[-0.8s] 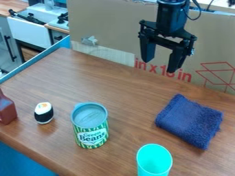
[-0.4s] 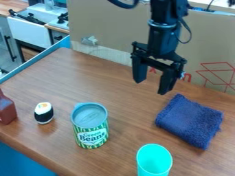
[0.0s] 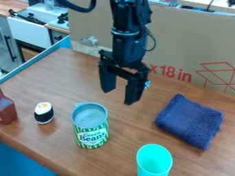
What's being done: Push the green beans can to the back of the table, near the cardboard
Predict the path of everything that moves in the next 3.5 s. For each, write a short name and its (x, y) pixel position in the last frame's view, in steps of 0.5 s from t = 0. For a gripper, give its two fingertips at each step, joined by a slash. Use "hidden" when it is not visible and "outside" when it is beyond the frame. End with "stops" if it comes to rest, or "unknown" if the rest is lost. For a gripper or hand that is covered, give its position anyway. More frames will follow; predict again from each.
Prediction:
green beans can: (90, 125) (90, 125) (90, 125) (90, 125) (96, 118) (110, 99) (117, 86) (116, 83)
black robot gripper: (108, 91)/(129, 104) (85, 114)/(106, 131) (63, 132)/(83, 151) (50, 141)/(68, 158) (67, 132)/(83, 146) (86, 114)/(103, 123) (94, 99)/(111, 106) (84, 91)/(101, 100)

